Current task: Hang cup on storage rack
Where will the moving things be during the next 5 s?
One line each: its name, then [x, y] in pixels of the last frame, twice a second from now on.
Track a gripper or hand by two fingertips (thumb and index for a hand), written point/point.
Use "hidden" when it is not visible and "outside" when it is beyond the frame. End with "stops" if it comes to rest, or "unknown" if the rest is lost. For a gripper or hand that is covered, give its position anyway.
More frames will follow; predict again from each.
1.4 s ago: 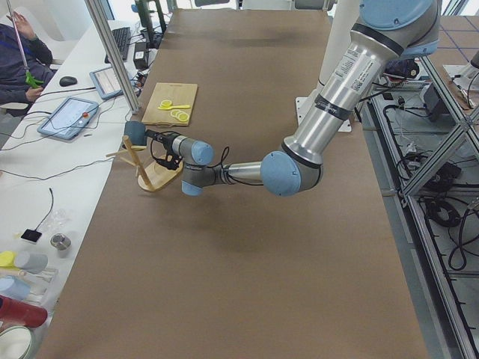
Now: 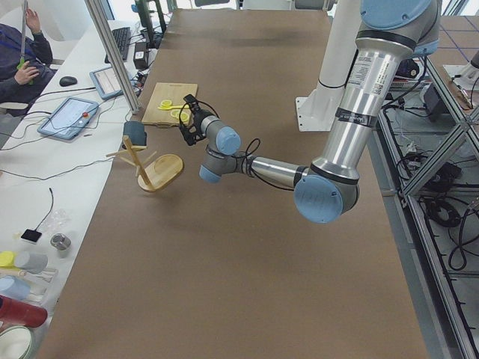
green-handled reacher stick: [23, 30] [18, 35] [13, 41] [10, 45] [8, 47] [7, 48] [9, 46] [14, 41] [18, 38] [12, 42] [7, 47]
hand on the left: [28, 61]/[37, 68] [25, 61]/[34, 67] [22, 60]/[32, 65] [20, 60]/[30, 64] [19, 60]/[28, 64] [18, 60]/[27, 64] [18, 60]/[28, 65] [21, 60]/[31, 66] stops
hand on the right: [26, 17]/[28, 8] [20, 27]/[19, 18] [13, 36]/[11, 27] [10, 43]/[6, 34] [10, 49]/[4, 40] [10, 52]/[5, 45] [11, 49]/[8, 42] [13, 41]/[12, 31] [15, 34]/[16, 23] [15, 45]/[14, 37] [14, 52]/[10, 47]
robot's left gripper: [194, 117]/[186, 99] [198, 136]/[201, 114] [187, 157]/[202, 139] [167, 185]/[186, 172] [167, 223]/[186, 208] [194, 258]/[210, 238] [220, 267]/[228, 242] [234, 264]/[238, 237] [240, 266]/[243, 239] stops
robot's right gripper: [241, 8]/[241, 1] [243, 8]/[244, 2] [245, 9]/[245, 2] [246, 9]/[246, 3] [248, 10]/[248, 3] [249, 10]/[250, 4] stops

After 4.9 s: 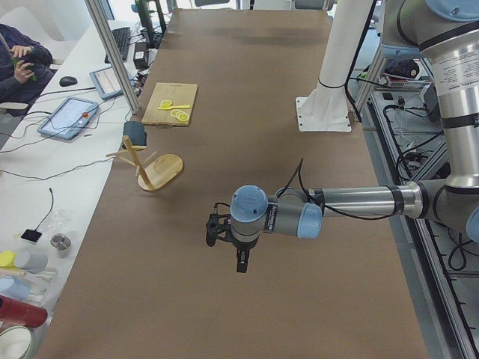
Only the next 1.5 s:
hand on the right: [15, 54]/[11, 50] [9, 41]/[4, 29] [9, 37]/[6, 25] [9, 34]/[8, 23]

